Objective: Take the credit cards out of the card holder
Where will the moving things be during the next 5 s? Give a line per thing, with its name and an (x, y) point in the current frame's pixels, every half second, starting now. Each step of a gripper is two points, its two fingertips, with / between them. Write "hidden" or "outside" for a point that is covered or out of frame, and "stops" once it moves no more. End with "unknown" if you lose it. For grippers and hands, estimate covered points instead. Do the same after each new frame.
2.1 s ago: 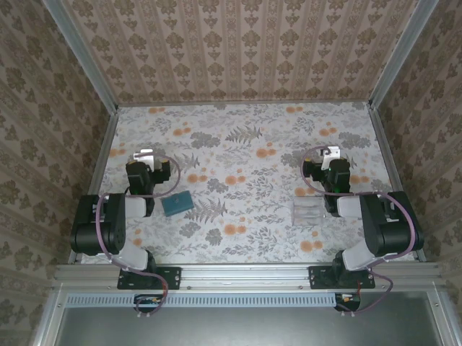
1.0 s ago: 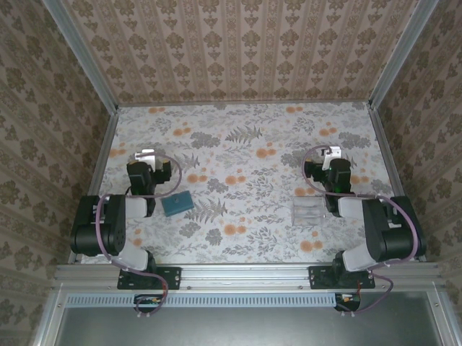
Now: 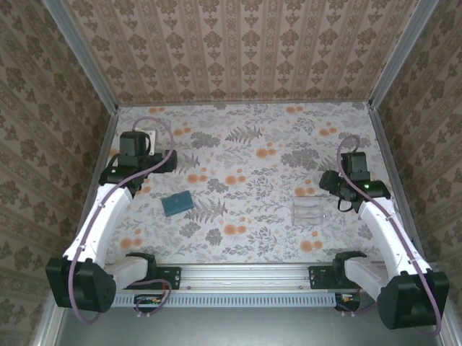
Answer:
clear plastic tray: (308, 210) (308, 210) (308, 210) (308, 210) (295, 206) (272, 186) (254, 169) (248, 165) stops
robot's left gripper: (143, 155)/(170, 155) (142, 164)/(170, 167) (138, 165)/(166, 166) (139, 165)/(167, 167) (140, 166)/(167, 167) (143, 167)/(169, 168) (146, 170)/(172, 171) (148, 172)/(174, 173) (148, 173)/(173, 174) (147, 181)/(171, 177) (167, 190)/(189, 185)
robot's right gripper: (326, 180)/(339, 186) (321, 204)/(330, 209) (320, 203)/(328, 208) (318, 202)/(323, 205) (310, 201)/(311, 201) (289, 180)/(290, 180) (266, 158)/(266, 158) (260, 158)/(261, 158) (259, 157)/(263, 157) (259, 150)/(265, 150) (257, 158)/(265, 158)

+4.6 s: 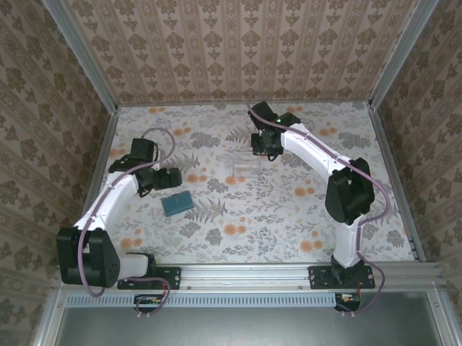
teal card holder: (177, 203) (182, 209) (186, 215) (192, 220) (200, 220) (225, 214) (244, 213) stops
robot's left gripper: (152, 185)/(176, 181) (168, 192)/(190, 187) (175, 202)/(198, 200) (184, 221)/(209, 222) (186, 224)/(206, 226) (218, 214)/(236, 217) (232, 217)/(255, 221) (233, 211)/(248, 214) (236, 208)/(248, 210) (238, 210)/(246, 212) (241, 211)/(245, 211)
robot's right gripper: (258, 151)/(265, 151) (257, 158)/(266, 159) (255, 158)/(268, 158) (255, 158)/(269, 158) (258, 158)/(272, 159) (270, 168)/(285, 168) (278, 170)/(293, 171) (281, 171)/(295, 172) (282, 173)/(296, 174) (283, 180)/(297, 181) (274, 196)/(287, 199)

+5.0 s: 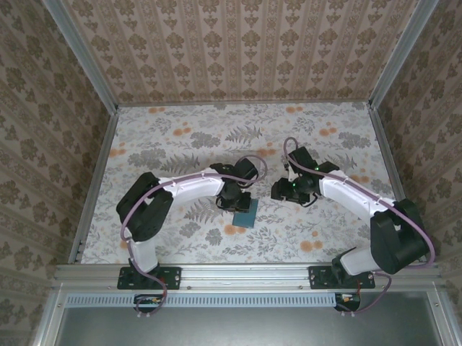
teal card holder: (245, 213) (251, 214) (256, 215) stops
robot's left gripper: (241, 211)/(245, 211) (248, 212)/(250, 211) (249, 209)/(250, 209) (239, 211)/(242, 211) (233, 218)/(234, 218) stops
robot's right gripper: (274, 196)/(287, 199) (262, 203)/(273, 206) (261, 207)/(268, 209) (266, 209)/(277, 210) (254, 207)/(272, 207) (247, 206)/(267, 203) (246, 205)/(266, 202) (246, 205)/(267, 202) (249, 202)/(271, 199) (253, 202)/(274, 199) (260, 213)/(281, 208)

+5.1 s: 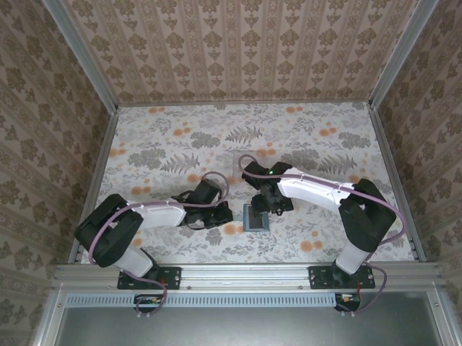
teal card holder: (256, 217) (248, 211) (242, 211) stops
black credit card: (256, 217) (243, 211) (234, 212) stops
robot's left gripper: (231, 219)/(232, 219) (219, 211)/(220, 210) (209, 216)/(210, 216) (209, 215)/(211, 215) (208, 207)/(214, 205) (220, 207)/(229, 206) (220, 210)/(229, 210) (219, 211)/(227, 211) (217, 214)/(226, 214) stops
robot's right gripper: (261, 214)/(282, 209) (264, 215)/(285, 210) (263, 215)/(283, 210) (263, 218)/(283, 214) (263, 218)/(283, 214) (262, 215)/(281, 211) (261, 213)/(276, 210) (257, 209)/(265, 208) (258, 212)/(260, 212) (258, 212)/(265, 211) (257, 209)/(265, 208)

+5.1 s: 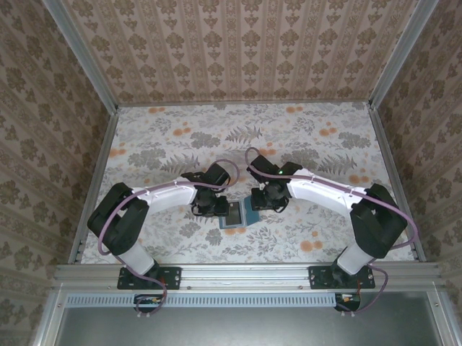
robot's right gripper: (256, 207)/(265, 207) (246, 203)/(252, 203) (251, 208)/(256, 209) (252, 210)/(257, 211) (252, 210)/(257, 211) (247, 208)/(251, 209) (238, 205)/(242, 206) (236, 206)/(240, 207) (237, 208)/(241, 209) (239, 206)/(245, 207) (242, 208)/(248, 209)

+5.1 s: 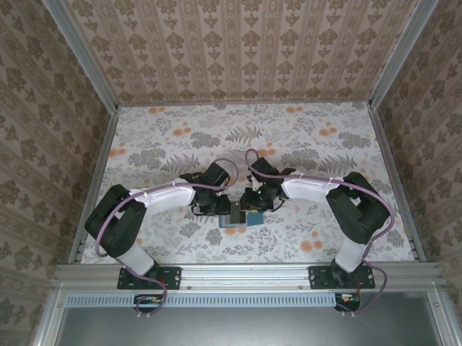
black credit card: (238, 213) (238, 213) (238, 213) (238, 212) (245, 210) (248, 211) stops
robot's right gripper: (242, 208)/(248, 209) (243, 209)/(249, 210) (241, 210)/(246, 211) (242, 209)/(244, 209) (250, 206)/(252, 207) stops

